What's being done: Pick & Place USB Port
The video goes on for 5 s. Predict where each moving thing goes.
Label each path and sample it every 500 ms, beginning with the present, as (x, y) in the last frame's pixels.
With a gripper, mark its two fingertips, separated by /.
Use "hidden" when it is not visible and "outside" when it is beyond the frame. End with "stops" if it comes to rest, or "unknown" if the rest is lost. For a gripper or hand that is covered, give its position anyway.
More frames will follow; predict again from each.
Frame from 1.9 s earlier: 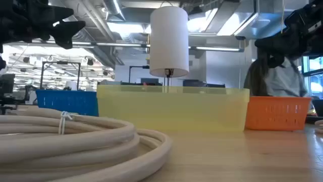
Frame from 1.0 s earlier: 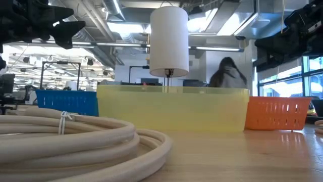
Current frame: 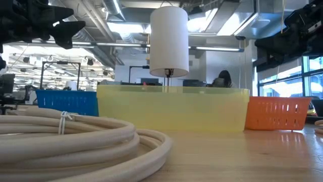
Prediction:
robot's left gripper: (85, 24)/(73, 13) (85, 23)/(73, 13) (85, 24)/(73, 13) (85, 24)/(73, 13) (85, 24)/(73, 13) (85, 24)/(73, 13) (85, 24)/(73, 13) (83, 11)/outside (85, 12)/outside (89, 18)/(85, 7) (89, 18)/(85, 7)
robot's right gripper: (256, 42)/(255, 43) (256, 42)/(255, 43) (256, 42)/(255, 43) (256, 42)/(255, 43) (256, 42)/(255, 43) (255, 39)/(255, 40) (262, 4)/(262, 5) (259, 11)/(258, 12) outside (239, 53)/(239, 53) (245, 71)/(245, 71)

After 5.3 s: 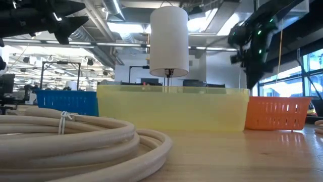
green coiled cable: hidden hidden hidden hidden hidden hidden (247, 87) (230, 63) (208, 38) (188, 18) (182, 19)
robot's left gripper: (89, 18)/(85, 7) (89, 18)/(85, 7) (89, 18)/(85, 7) (89, 18)/(85, 7) (89, 18)/(85, 7) (89, 18)/(85, 7) (89, 19)/(85, 5) (89, 20)/(85, 6) (91, 28)/(89, 14) (109, 25)/(108, 16) (150, 20)/(151, 13)
robot's right gripper: (249, 92)/(248, 92) (255, 112)/(254, 112) (252, 115)/(250, 114) (251, 117)/(247, 115) (250, 120)/(249, 119) (253, 107)/(252, 107) (243, 85)/(243, 85) (227, 65)/(227, 65) (204, 25)/(204, 26) (181, 9)/(181, 10) (177, 5)/(177, 5)

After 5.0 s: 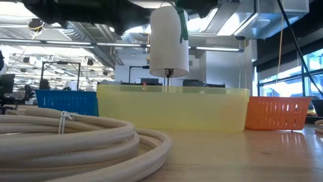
green coiled cable: (182, 19) (178, 8) (174, 8) (171, 9) (164, 10) (134, 30) (107, 55) (93, 76) (82, 93) (84, 95) (86, 98)
robot's left gripper: (150, 20)/(151, 13) (171, 17)/(172, 10) (175, 9)/outside (183, 10)/(183, 8) (177, 14)/(176, 13) (135, 41)/(134, 41) (95, 70)/(93, 71) (91, 84)/(90, 84) (88, 95)/(87, 95) (87, 102)/(82, 102) (99, 97)/(86, 100)
robot's right gripper: (177, 5)/(177, 5) outside outside outside (172, 8)/(172, 9) (197, 38)/(201, 29) (217, 52)/(222, 43) stops

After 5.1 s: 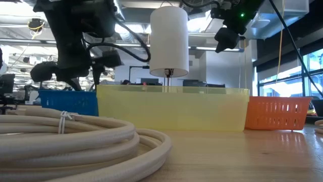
beige coiled cable: hidden hidden hidden hidden hidden hidden hidden hidden (120, 41) (132, 44) (140, 89)
robot's left gripper: (98, 92)/(84, 95) (106, 57)/(97, 64) (121, 57)/(124, 57) (111, 95)/(114, 94) (114, 104)/(117, 104) (108, 114)/(111, 114) (109, 107)/(109, 107) (106, 77)/(106, 77) (126, 28)/(126, 27) (145, 53)/(145, 53) (144, 90)/(144, 90)

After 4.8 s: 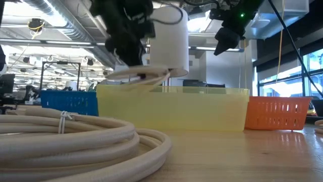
green coiled cable: (88, 98) (81, 98) (81, 98) (79, 98) stops
beige coiled cable: (138, 78) (143, 93) (147, 95) (147, 102) (146, 106) hidden hidden hidden hidden hidden hidden
blue plastic basket: (75, 105) (68, 105) (67, 105) (66, 105) stops
yellow plastic bin: (173, 108) (165, 108) (164, 108) (162, 108) stops
robot's left gripper: (144, 79)/(144, 79) (145, 91)/(145, 91) (149, 93)/(149, 93) (149, 108)/(148, 108) (154, 102)/(150, 107) (153, 67)/(149, 68) (113, 35)/(113, 34) (89, 59)/(92, 60) (84, 89)/(87, 91) (82, 110)/(85, 111) (86, 106)/(89, 107)
robot's right gripper: (215, 55)/(219, 47) (215, 55)/(219, 47) (215, 55)/(219, 47) (215, 55)/(219, 48) (215, 55)/(219, 48) (220, 58)/(224, 51) stops

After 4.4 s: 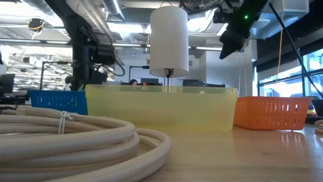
teal coiled cable: hidden hidden hidden hidden hidden hidden (112, 75) (131, 52) (149, 29) (167, 11) (180, 16)
robot's left gripper: (81, 107)/(84, 108) (84, 111)/(87, 112) (81, 102)/(84, 102) (79, 105)/(87, 105) (83, 115)/(92, 114) (97, 109)/(97, 109) (118, 73)/(119, 72) (127, 20)/(127, 19) outside outside outside
robot's right gripper: (221, 59)/(225, 52) (221, 59)/(225, 52) (220, 58)/(225, 52) (221, 59)/(224, 51) (221, 59)/(224, 51) (220, 59)/(224, 51) (220, 58)/(224, 51) (203, 51)/(208, 49) (176, 2)/(177, 13) (176, 0)/(176, 11) (177, 6)/(177, 10)

